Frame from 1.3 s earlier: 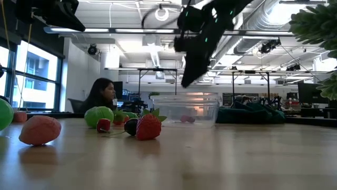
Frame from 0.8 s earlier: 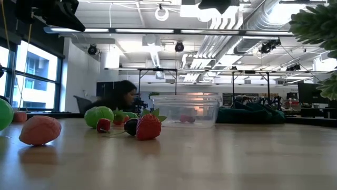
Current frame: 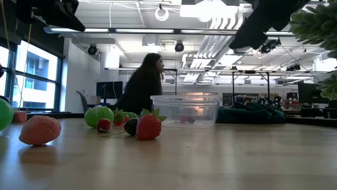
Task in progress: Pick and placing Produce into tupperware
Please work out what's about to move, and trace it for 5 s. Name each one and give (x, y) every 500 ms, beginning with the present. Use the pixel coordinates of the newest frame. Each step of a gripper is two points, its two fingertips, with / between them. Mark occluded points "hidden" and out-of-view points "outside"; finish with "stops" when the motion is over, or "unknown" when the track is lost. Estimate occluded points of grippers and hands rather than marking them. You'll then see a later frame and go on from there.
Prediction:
robot's right gripper: (235, 38)/(230, 47) (207, 41)/(200, 46) (172, 76)/(167, 78) (182, 79)/(179, 84) (179, 76)/(185, 86) (168, 67)/(179, 81) (154, 102)/(167, 115) (148, 103)/(160, 115) (148, 103)/(159, 114) (142, 87)/(151, 98) (141, 104)/(147, 109)

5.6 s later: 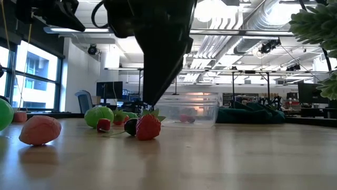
large red toy strawberry: (149, 126) (149, 126) (152, 127) (158, 128) (164, 128) (165, 128) (163, 127) (157, 127) stops
robot's right gripper: (147, 102)/(151, 104) (143, 112)/(147, 113) (148, 125)/(151, 124) (154, 126)/(154, 125) (167, 129)/(161, 127) (175, 130)/(162, 127) (167, 126)/(155, 121) (161, 114)/(151, 112) (155, 110)/(156, 113) (154, 110)/(161, 114) (155, 111)/(164, 115)

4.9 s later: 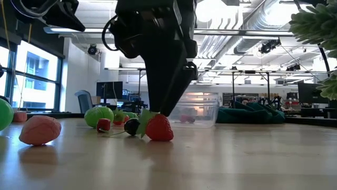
large red toy strawberry: (157, 127) (157, 127) (157, 127) (157, 127) (157, 127) (158, 127) (161, 113) (168, 50) (177, 32) (180, 63) (184, 94)
robot's right gripper: (155, 111)/(164, 115) (161, 113)/(169, 116) (155, 112)/(169, 116) (152, 126)/(166, 128) (153, 131)/(164, 131) (155, 131)/(163, 131) (160, 117)/(166, 118) (167, 55)/(171, 57) (178, 36)/(182, 37) (181, 87)/(185, 88) (181, 108)/(184, 110)

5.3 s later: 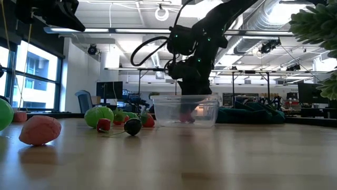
robot's right gripper: (183, 112)/(187, 114) (184, 113)/(188, 114) (184, 112)/(188, 114) (189, 88)/(194, 91) (198, 48)/(201, 52) (211, 29)/(213, 32) (225, 31)/(226, 35) (248, 39)/(246, 44) (249, 39)/(248, 40) stops

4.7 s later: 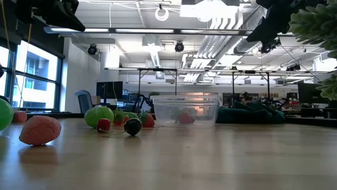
robot's left gripper: (85, 31)/(85, 31) (88, 26)/(88, 26) (85, 20)/(84, 20) (93, 38)/(92, 38) (98, 87)/(98, 87) (111, 84)/(103, 86) (116, 76)/(96, 83) (116, 98)/(93, 102) (118, 101)/(95, 105) (117, 101)/(89, 106) (110, 116)/(77, 119)

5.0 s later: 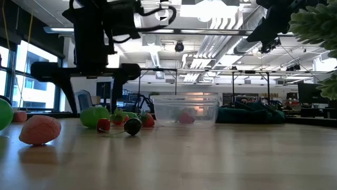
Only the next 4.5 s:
green toy cabbage: (95, 117) (95, 117) (95, 117) (95, 117) (95, 117) (95, 117) (96, 117) (101, 112) (127, 68) (161, 32)
robot's left gripper: (111, 115)/(77, 118) (113, 119)/(80, 123) (111, 122)/(78, 126) (110, 123)/(78, 127) (111, 123)/(78, 127) (107, 124)/(81, 126) (108, 124)/(82, 126) (113, 118)/(89, 122) (141, 71)/(121, 78) (173, 31)/(165, 35)

